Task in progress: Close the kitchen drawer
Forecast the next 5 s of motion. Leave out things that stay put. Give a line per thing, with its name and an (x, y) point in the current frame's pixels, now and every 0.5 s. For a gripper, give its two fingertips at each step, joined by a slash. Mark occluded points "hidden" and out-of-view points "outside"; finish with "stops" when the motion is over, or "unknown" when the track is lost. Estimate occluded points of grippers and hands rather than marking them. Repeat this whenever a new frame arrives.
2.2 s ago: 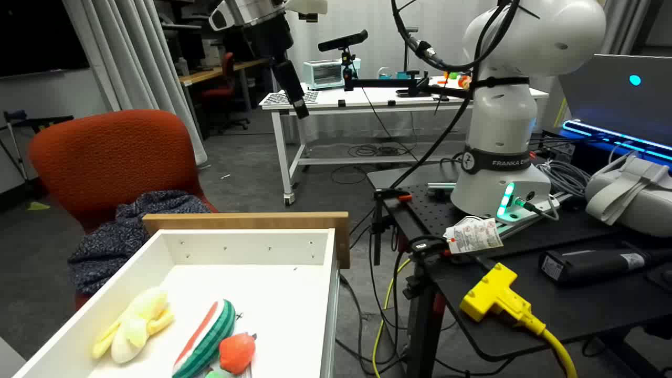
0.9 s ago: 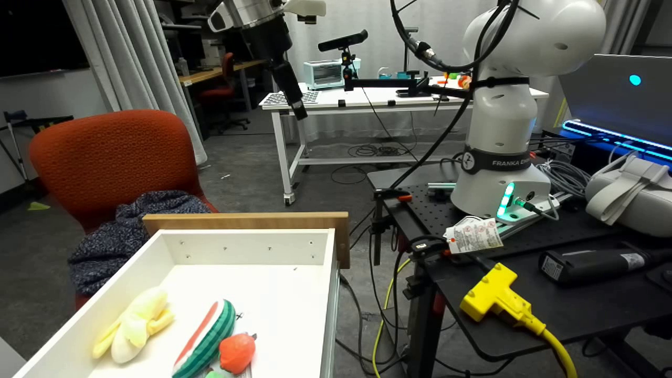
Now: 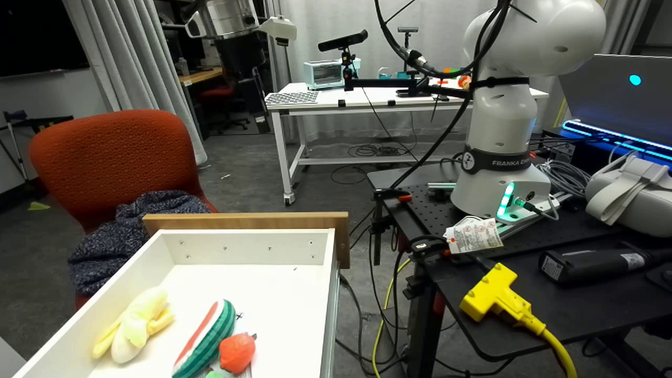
white drawer with wooden front: (215, 300) (215, 300) (215, 300) (215, 300) (215, 300) (215, 300) (215, 300) (214, 302) (210, 308) (205, 316) (205, 317)
gripper: (264, 116)/(265, 132) (254, 136)/(252, 153) (251, 152)/(248, 169) (253, 157)/(250, 175) (246, 174)/(244, 193) (237, 191)/(234, 207) (228, 207)/(227, 211) (228, 218)/(228, 218) (224, 226)/(224, 226) (232, 225)/(232, 225) (231, 202)/(231, 202)

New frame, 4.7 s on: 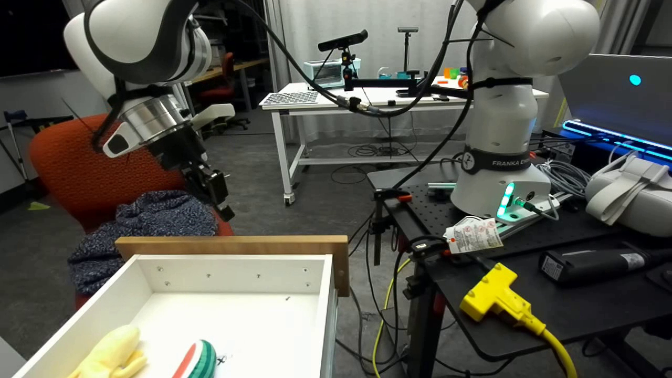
white drawer with wooden front: (205, 317) (205, 317) (205, 317) (205, 317) (204, 318) (198, 327) (195, 331) (192, 335) stops
gripper: (230, 217)/(230, 217) (232, 199)/(232, 199) (231, 200)/(232, 200) (237, 214)/(237, 214) (231, 237)/(232, 237) (209, 251)/(209, 251) (174, 266)/(174, 266) (167, 253)/(167, 253) (168, 254)/(168, 254) (179, 265)/(179, 265) (182, 265)/(182, 265)

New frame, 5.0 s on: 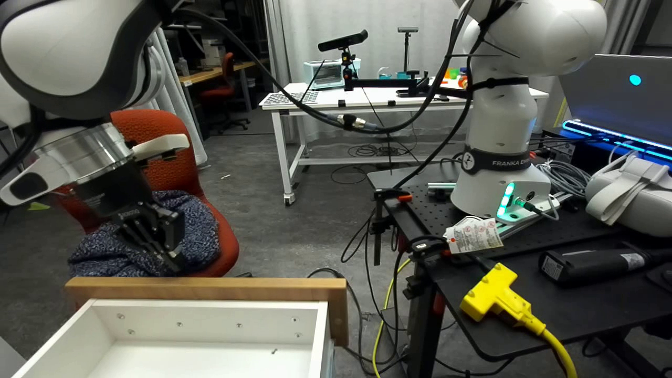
white drawer with wooden front: (191, 336) (191, 336) (190, 338) (181, 348) (176, 355) hidden hidden hidden hidden hidden hidden
gripper: (182, 265)/(182, 265) (186, 259)/(186, 259) (180, 273)/(180, 273) (162, 298)/(162, 298) (152, 332)/(152, 332) (98, 352)/(99, 352) outside outside outside outside outside

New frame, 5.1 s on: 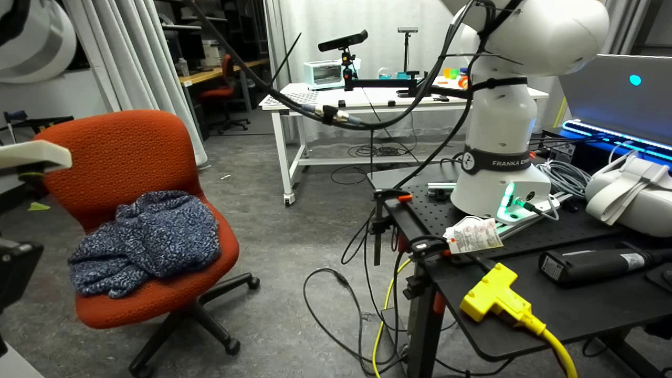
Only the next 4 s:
gripper: outside (67, 293)/(68, 293) (139, 263)/(140, 263) (160, 254)/(161, 254) (163, 255)/(164, 255) (142, 257)/(185, 249) (118, 250)/(200, 235) stops

